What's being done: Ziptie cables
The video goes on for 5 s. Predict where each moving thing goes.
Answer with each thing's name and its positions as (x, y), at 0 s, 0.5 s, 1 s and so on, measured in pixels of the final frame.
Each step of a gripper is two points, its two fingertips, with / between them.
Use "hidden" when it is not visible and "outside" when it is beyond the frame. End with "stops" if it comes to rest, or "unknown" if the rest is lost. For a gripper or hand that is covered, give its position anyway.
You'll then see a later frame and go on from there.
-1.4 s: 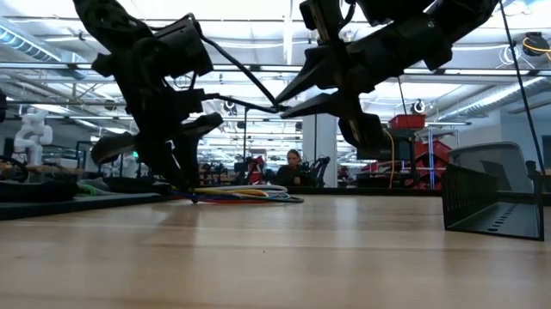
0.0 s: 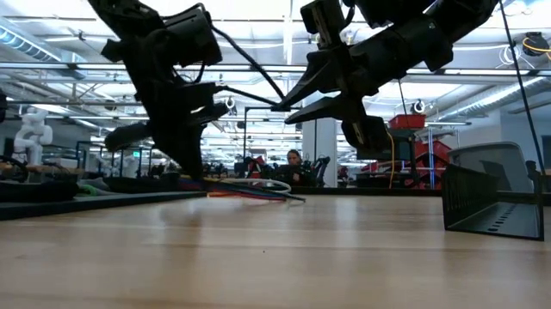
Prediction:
multicolored cable bundle: (239, 189) (252, 180) (264, 172) (267, 170) (266, 169) (268, 167) (272, 165) (275, 164) (271, 165) (264, 168) (263, 170)
black zip tie: (217, 176) (243, 151) (270, 127) (279, 119) (279, 119) (282, 116) (289, 114) (295, 112) (293, 109) (275, 105) (271, 110)
robot's left gripper: (200, 177)/(200, 177) (198, 163)/(198, 163) (234, 139)/(234, 139) (230, 141)/(230, 141) (238, 136)/(238, 136) (241, 129)/(241, 129) (249, 123)/(249, 123) (251, 122)/(251, 122) (237, 139)/(237, 139) (216, 155)/(216, 155) (226, 152)/(226, 152)
robot's right gripper: (279, 110)/(285, 122) (277, 120)/(286, 137) (257, 109)/(270, 137) (258, 110)/(267, 130) (258, 107)/(266, 126) (265, 121)/(274, 140) (263, 119)/(269, 131) (264, 117)/(264, 118) (261, 109)/(261, 109) (257, 102)/(257, 102) (262, 110)/(262, 110)

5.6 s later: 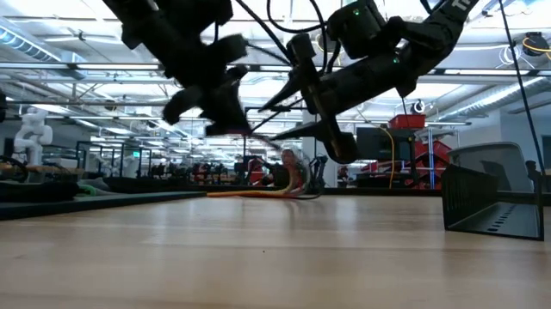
multicolored cable bundle: (277, 170) (282, 166) (284, 164) (285, 163) (286, 163) (283, 160) (276, 165) (266, 169) (253, 177) (249, 179) (237, 180)
black zip tie: (288, 106) (291, 100) (293, 99) (292, 97) (291, 95) (283, 92) (266, 99) (256, 105) (263, 123) (277, 129) (284, 136)
robot's left gripper: (252, 132)/(252, 132) (254, 129)/(254, 129) (258, 123)/(258, 123) (260, 119)/(260, 119) (261, 117)/(261, 117) (254, 116)/(254, 116) (235, 147)/(235, 147) (217, 166)/(217, 166) (220, 161)/(220, 161) (220, 163)/(217, 164) (222, 162)/(208, 164)
robot's right gripper: (258, 111)/(269, 137) (256, 105)/(267, 131) (258, 111)/(266, 130) (257, 108)/(263, 124) (259, 112)/(261, 119) (258, 110)/(258, 110) (251, 102)/(251, 102) (249, 96)/(249, 96) (263, 117)/(275, 140) (268, 123)/(293, 163) (300, 157)/(327, 191)

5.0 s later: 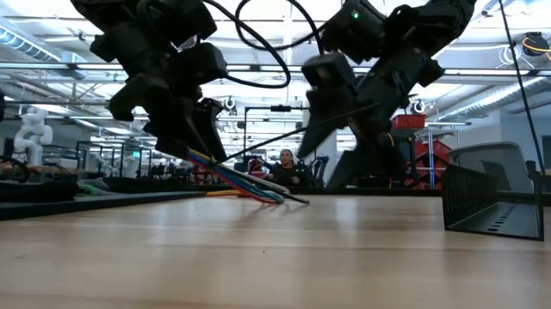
multicolored cable bundle: (237, 180) (220, 195) (217, 198) (217, 198) (217, 198) (227, 179) (239, 156) (251, 132) (278, 40) (232, 17) (191, 50)
black zip tie: (284, 136) (255, 184) (258, 196) (266, 198) (273, 198) (271, 171) (267, 136) (263, 101) (290, 21) hidden (183, 21)
robot's left gripper: (222, 162)/(208, 164) (217, 151)/(208, 140) (154, 159)/(137, 138) (165, 188)/(140, 187) (167, 205)/(149, 207) (180, 187)/(177, 188) (152, 95)/(149, 93) (206, 63)/(202, 65) outside outside outside
robot's right gripper: (300, 157)/(327, 191) (319, 176)/(344, 203) (328, 189)/(364, 215) (328, 189)/(366, 216) (330, 191)/(366, 216) (330, 189)/(365, 214) (330, 155)/(360, 171) (346, 144)/(374, 154) (390, 96)/(416, 107) (369, 101)/(392, 114) (364, 100)/(387, 115)

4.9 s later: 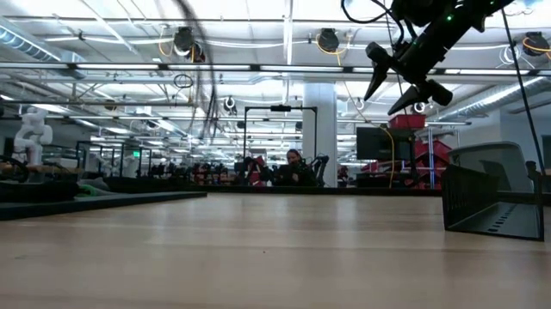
multicolored cable bundle: (198, 43) (161, 77) (161, 123) (183, 170) (195, 182) (207, 194) stops
black zip tie: (185, 17) (176, 36) (180, 82) (201, 139) (256, 167) (312, 196) (312, 196) (312, 197) (310, 197) (307, 197) (305, 195)
robot's left gripper: outside outside outside (203, 121)/(203, 122) (276, 185)/(277, 186) (323, 165)/(336, 154) (285, 69)/(280, 54) (230, 67)/(233, 64) (220, 61)/(223, 64) (218, 59)/(223, 61) (214, 60)/(219, 63)
robot's right gripper: (364, 101)/(387, 115) (364, 101)/(386, 115) (362, 99)/(383, 114) (355, 93)/(376, 109) (353, 89)/(373, 107) (350, 87)/(370, 105) (388, 114)/(410, 124) (333, 143)/(367, 163) (278, 173)/(323, 176) (302, 205)/(334, 204) (332, 197)/(337, 196)

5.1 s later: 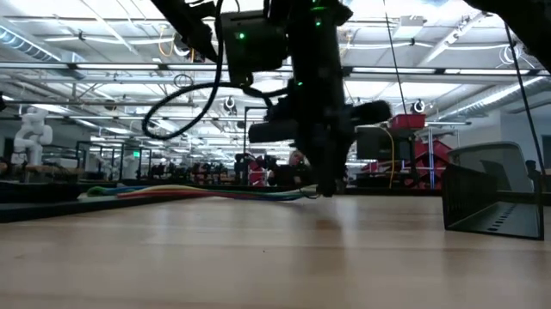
multicolored cable bundle: (211, 192) (189, 185) (179, 185) (183, 192) stops
black zip tie: (306, 192) (246, 183) (214, 185) (220, 197) stops
robot's left gripper: (212, 60)/(217, 63) (202, 64)/(207, 59) (199, 78)/(206, 66) (201, 81)/(208, 70) (190, 88)/(193, 79) (179, 80)/(185, 72) (175, 89)/(183, 80) stops
robot's right gripper: (330, 191)/(334, 190) (292, 191)/(293, 191) (289, 164)/(289, 165) (294, 180)/(298, 182) (260, 141)/(264, 145) (304, 152)/(307, 156) (281, 179)/(286, 181) (275, 176)/(279, 178) (262, 187)/(267, 189) (270, 182)/(274, 184) (270, 183)/(273, 184)

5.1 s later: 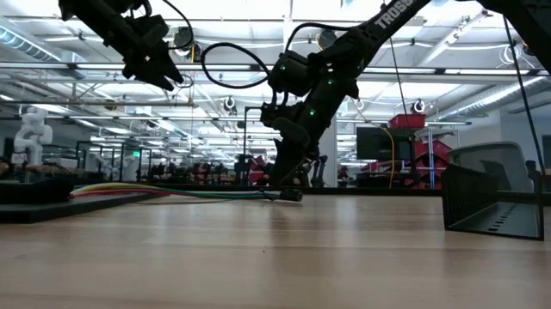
multicolored cable bundle: (184, 193) (184, 193) (184, 193) (185, 193) (191, 188) (200, 179) (195, 173) (193, 172) stops
black zip tie: (220, 198) (220, 198) (220, 198) (220, 198) (226, 182) (226, 142) (208, 108) (201, 99) (194, 90) (191, 93) (185, 95)
robot's left gripper: (172, 90)/(182, 82) (172, 90)/(182, 82) (172, 90)/(182, 82) (172, 90)/(182, 82) (171, 103)/(181, 95) (183, 107)/(192, 95) (225, 107)/(228, 86) (240, 121)/(239, 92) (223, 123)/(225, 101) (208, 98)/(216, 84) (224, 110)/(225, 86)
robot's right gripper: (270, 183)/(273, 184) (269, 187)/(271, 188) (268, 187)/(271, 187) (268, 191)/(269, 191) (265, 179)/(265, 179) (265, 130)/(265, 130) (253, 92)/(253, 92) stops

